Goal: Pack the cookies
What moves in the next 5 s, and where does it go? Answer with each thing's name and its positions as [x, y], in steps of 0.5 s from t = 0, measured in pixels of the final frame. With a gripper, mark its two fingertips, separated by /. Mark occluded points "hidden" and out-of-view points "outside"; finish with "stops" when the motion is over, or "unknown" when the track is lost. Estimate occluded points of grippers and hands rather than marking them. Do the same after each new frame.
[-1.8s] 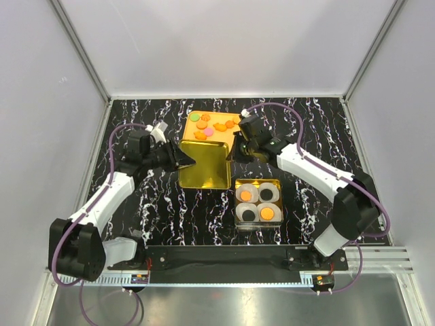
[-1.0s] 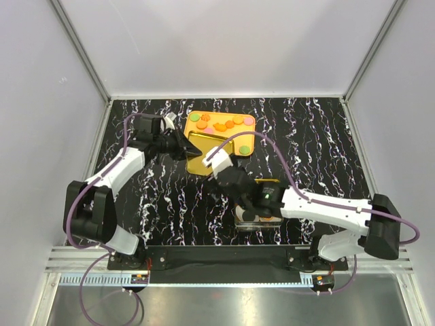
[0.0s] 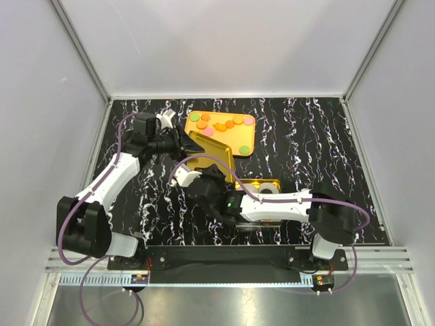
snowman tin lid with gold underside: [210, 157] [233, 154] [255, 151] [257, 173] [256, 190] [256, 193] [257, 194] stops
robot's left gripper: [200, 154]/[204, 149] [193, 119]/[204, 111] [179, 124]/[194, 116] [203, 173]/[221, 171] [221, 184]/[237, 184] [232, 190]/[247, 191] [234, 194]/[249, 194] [235, 196]/[250, 196] stops
robot's right gripper: [213, 165]/[214, 164] [220, 157]/[221, 156] [255, 155]/[256, 155] [257, 185]/[257, 186] [258, 193]/[258, 194] [258, 194]/[258, 195] [258, 194]/[260, 197] [261, 196]/[264, 200] [262, 197]/[265, 200] [262, 196]/[265, 199] [263, 191]/[267, 195]

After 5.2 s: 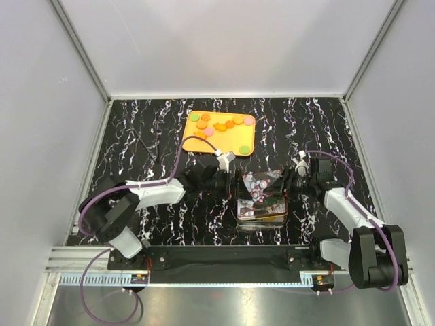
robot's right gripper: [264, 191]/[269, 195] [266, 193]/[272, 198] [270, 195]/[277, 202] [273, 195]/[281, 202] [276, 196]/[286, 205] [280, 196]/[293, 207] [281, 191]/[295, 203] [278, 191]/[291, 202] [276, 190]/[288, 201] [273, 190]/[286, 200] [272, 189]/[283, 200]

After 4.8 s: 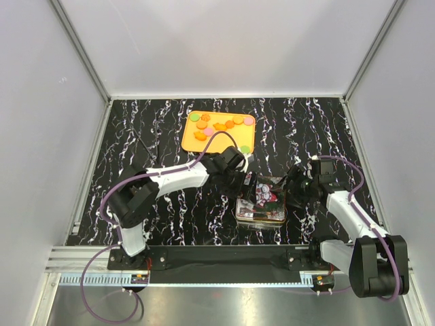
snowman tin lid with gold underside: [261, 198] [258, 197] [256, 195] [256, 195] [257, 195] [255, 193] [254, 191] [250, 192] [243, 192] [242, 190] [239, 188]
square gold cookie tin: [261, 202] [258, 200] [256, 199] [256, 199] [257, 199] [255, 197] [254, 195] [250, 195] [243, 195] [242, 194] [239, 192]
robot's left gripper: [238, 198]/[256, 202] [236, 197]/[254, 202] [233, 197]/[252, 202] [233, 196]/[252, 201] [230, 187]/[249, 191] [232, 181]/[251, 184] [231, 180]/[250, 181] [229, 180]/[248, 181] [227, 164]/[246, 166] [225, 168]/[244, 171] [225, 167]/[244, 170]
robot's right gripper: [272, 189]/[284, 200] [271, 190]/[281, 199] [269, 187]/[277, 195] [270, 187]/[280, 196] [270, 176]/[281, 187] [269, 174]/[277, 183] [268, 171]/[275, 179] [268, 178]/[274, 186] [263, 189]/[273, 197] [266, 179]/[275, 188] [263, 175]/[268, 179]

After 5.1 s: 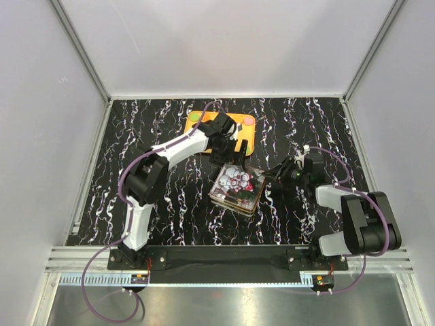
snowman tin lid with gold underside: [238, 187] [237, 186] [235, 188] [232, 191] [229, 194] [235, 194] [231, 194] [228, 194] [229, 195] [230, 195] [225, 192]
square gold cookie tin: [238, 191] [237, 190] [235, 192] [232, 195] [229, 197] [235, 198] [231, 197] [228, 197] [229, 198] [230, 198] [225, 196]
robot's left gripper: [225, 166]/[244, 169] [224, 165]/[243, 168] [225, 166]/[244, 169] [221, 168]/[240, 172] [224, 169]/[242, 174] [226, 171]/[245, 176] [222, 169]/[241, 173] [220, 169]/[239, 173] [198, 159]/[220, 159] [196, 186]/[215, 183] [200, 188]/[219, 184]
robot's right gripper: [263, 174]/[267, 178] [262, 173]/[265, 177] [262, 176]/[266, 180] [254, 187]/[258, 190] [250, 188]/[260, 193] [258, 185]/[265, 190] [255, 182]/[260, 187] [251, 187]/[258, 192] [256, 190]/[271, 196] [254, 189]/[265, 193] [250, 184]/[256, 186]

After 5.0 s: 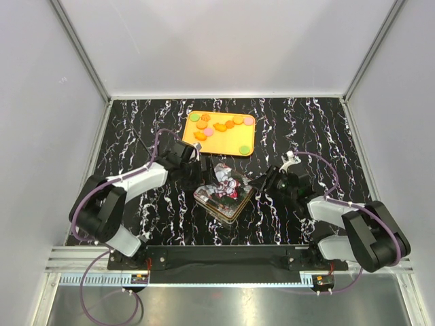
snowman tin lid with gold underside: [225, 192] [224, 192] [228, 194] [230, 194] [231, 196] [231, 195] [230, 194] [231, 193] [235, 192] [235, 190] [235, 186]
square gold cookie tin: [225, 196] [224, 195] [228, 197] [230, 198] [231, 199] [231, 199] [230, 198] [231, 196] [235, 195] [235, 193] [235, 190]
robot's left gripper: [200, 189]/[219, 185] [201, 188]/[220, 184] [206, 187]/[225, 184] [207, 188]/[225, 185] [209, 189]/[226, 186] [210, 189]/[224, 186] [210, 188]/[218, 187] [211, 187]/[226, 185] [213, 182]/[232, 183] [209, 177]/[228, 178] [210, 171]/[230, 171]
robot's right gripper: [250, 183]/[256, 186] [250, 182]/[255, 185] [251, 181]/[260, 186] [251, 189]/[262, 195] [250, 190]/[260, 198] [249, 190]/[257, 198] [248, 190]/[254, 196] [249, 190]/[258, 197] [251, 188]/[262, 194] [254, 183]/[270, 190] [253, 174]/[266, 182]

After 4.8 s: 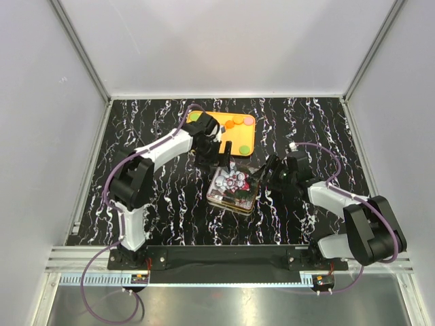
snowman tin lid with gold underside: [235, 186] [235, 185] [234, 185] [229, 187] [224, 192] [224, 196] [223, 194] [221, 193] [221, 193] stops
square gold cookie tin: [235, 190] [235, 190] [234, 190] [229, 190] [224, 196] [224, 199] [223, 198] [221, 196] [221, 197] stops
robot's left gripper: [210, 171]/[229, 172] [213, 168]/[232, 168] [213, 168]/[233, 168] [215, 168]/[235, 168] [214, 173]/[234, 174] [206, 168]/[227, 171] [185, 181]/[207, 180] [193, 186]/[213, 183] [195, 187]/[214, 183] [197, 189]/[215, 186] [199, 192]/[216, 188]
robot's right gripper: [253, 176]/[266, 183] [253, 165]/[266, 172] [252, 166]/[261, 173] [249, 166]/[255, 172] [244, 182]/[250, 186] [249, 191]/[260, 197] [249, 194]/[261, 200] [248, 190]/[254, 192] [248, 189]/[251, 191] [247, 191]/[255, 196] [241, 198]/[250, 203]

